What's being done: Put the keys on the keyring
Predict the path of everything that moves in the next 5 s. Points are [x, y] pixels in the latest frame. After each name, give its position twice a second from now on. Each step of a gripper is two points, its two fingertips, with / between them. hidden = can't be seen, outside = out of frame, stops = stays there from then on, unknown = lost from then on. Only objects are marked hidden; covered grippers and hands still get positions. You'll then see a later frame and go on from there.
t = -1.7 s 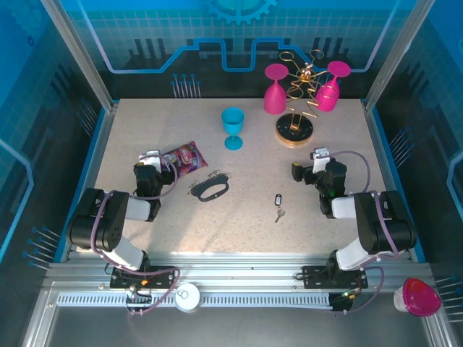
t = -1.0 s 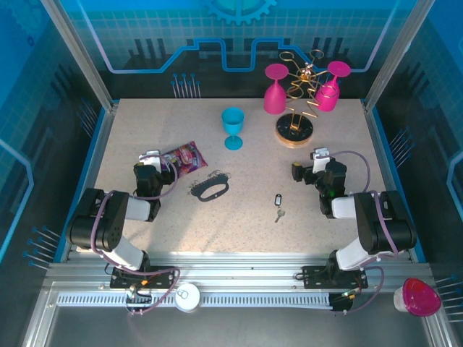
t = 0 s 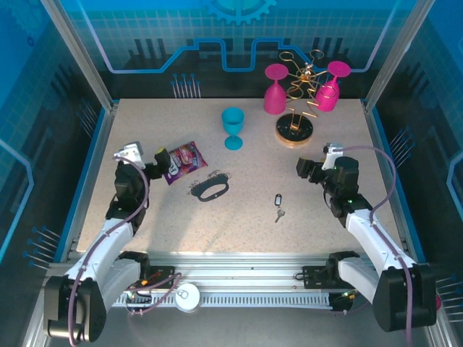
robot's left gripper: [135, 155]/[161, 149] [170, 177]/[190, 173] [174, 192]/[193, 185] [172, 193]/[186, 183] [179, 195]/[186, 185] [187, 195]/[190, 187] [186, 197]/[189, 190] [186, 196]/[188, 190] [188, 196]/[189, 192] [188, 193]/[188, 193] [191, 185]/[191, 185]
robot's right gripper: [301, 159]/[321, 160] [274, 189]/[293, 188] [276, 193]/[296, 193] [278, 191]/[298, 192] [281, 194]/[301, 196] [281, 194]/[301, 195] [281, 194]/[301, 196] [282, 193]/[302, 195] [282, 194]/[302, 196] [282, 194]/[302, 196] [264, 195]/[279, 189]

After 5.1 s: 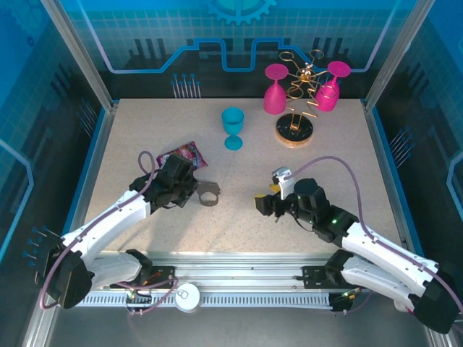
metal keyring plate with rings: [207, 192] [205, 196] [215, 203] [225, 199] [229, 205] [226, 205] [224, 205] [229, 206] [231, 210] [229, 214] [230, 215]
robot's left gripper: [193, 187]/[193, 187] [205, 182]/[205, 182] [217, 191]/[217, 191] [222, 192]/[222, 192] [223, 196]/[223, 195] [224, 197]/[224, 197] [211, 200]/[220, 184] [195, 170]/[216, 179] [216, 188]/[221, 203] [224, 200]/[226, 209] [225, 201]/[226, 206]
robot's right gripper: [256, 196]/[270, 187] [244, 193]/[256, 177] [243, 192]/[250, 179] [234, 201]/[237, 192] [228, 204]/[230, 197] [226, 200]/[227, 196] [226, 197]/[227, 196] [229, 195]/[229, 195] [233, 196]/[233, 196] [233, 202]/[233, 202] [231, 204]/[231, 203]

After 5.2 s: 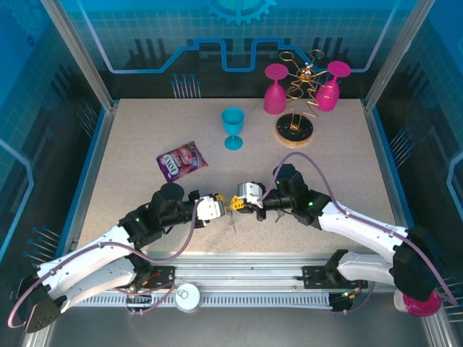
robot's left gripper: [225, 201]/[226, 206] [226, 205]/[226, 205] [225, 207]/[225, 207] [227, 210]/[227, 210] [227, 210]/[227, 210] [227, 206]/[227, 210] [227, 208]/[227, 210] [224, 208]/[224, 208] [224, 207]/[224, 207] [221, 187]/[221, 187] [219, 189]/[219, 189]
robot's right gripper: [231, 205]/[231, 204] [229, 205]/[229, 204] [237, 207]/[237, 201] [232, 210]/[232, 206] [230, 210]/[230, 210] [230, 209]/[230, 208] [230, 209]/[230, 209] [242, 211]/[244, 198] [250, 202]/[253, 196] [268, 192]/[268, 192] [273, 192]/[274, 192]

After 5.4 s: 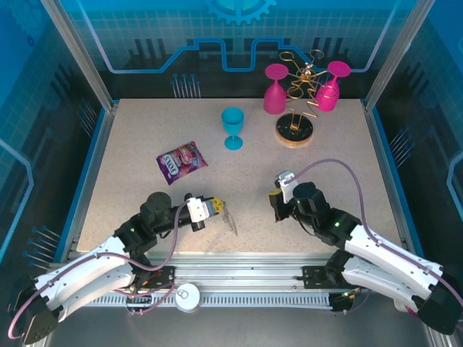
robot's left gripper: [223, 203]/[223, 204] [226, 206]/[226, 206] [228, 202]/[228, 202] [230, 200]/[230, 200] [231, 205]/[231, 205] [231, 205]/[231, 205] [230, 203]/[230, 204] [231, 205]/[231, 205] stops
robot's right gripper: [271, 194]/[271, 193] [257, 203]/[258, 201] [262, 202]/[266, 198] [242, 203]/[244, 197] [237, 207]/[238, 200] [233, 206]/[233, 201] [232, 203]/[232, 203] [234, 205]/[234, 205] [239, 211]/[240, 201] [234, 209]/[234, 204] [235, 207]/[235, 206]

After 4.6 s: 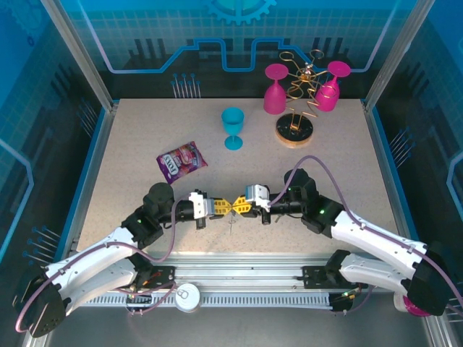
metal keyring plate with rings: [231, 218] [233, 218] [233, 218] [233, 217] [233, 216] [233, 217] [233, 217] [232, 217] [230, 214] [230, 215] [228, 209]
robot's left gripper: [232, 207]/[232, 208] [232, 205]/[232, 206] [231, 206]/[231, 207] [231, 205]/[231, 205] [232, 205]/[232, 205] [232, 206]/[232, 206] [231, 205]/[231, 207] [231, 206]/[231, 207] [229, 202]/[229, 202] [228, 204]/[228, 204] [225, 198]/[225, 198]
robot's right gripper: [234, 208]/[234, 207] [235, 206]/[235, 205] [235, 207]/[235, 206] [238, 209]/[238, 200] [235, 207]/[235, 201] [234, 206]/[234, 205] [235, 205]/[235, 205] [233, 206]/[233, 205] [256, 191]/[261, 182] [282, 209]/[293, 208] [278, 211]/[288, 210]

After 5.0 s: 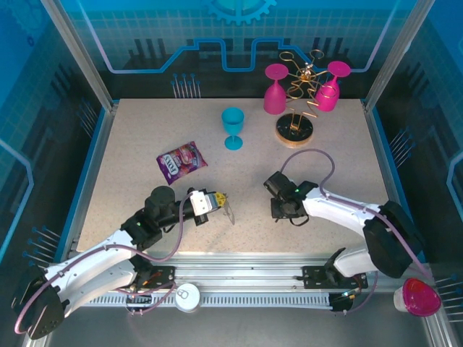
key with black tag: [279, 207] [279, 207] [279, 207] [274, 210] [268, 213] [266, 214] [266, 214] [266, 214] [266, 214] [268, 215] [269, 217]
robot's right gripper: [278, 211]/[288, 210] [277, 208]/[283, 207] [278, 205]/[279, 205] [274, 210]/[274, 210] [266, 214]/[268, 213] [263, 213]/[269, 211] [264, 213]/[271, 211] [265, 212]/[271, 210] [265, 214]/[271, 212] [267, 215]/[271, 213] [269, 217]/[275, 215]

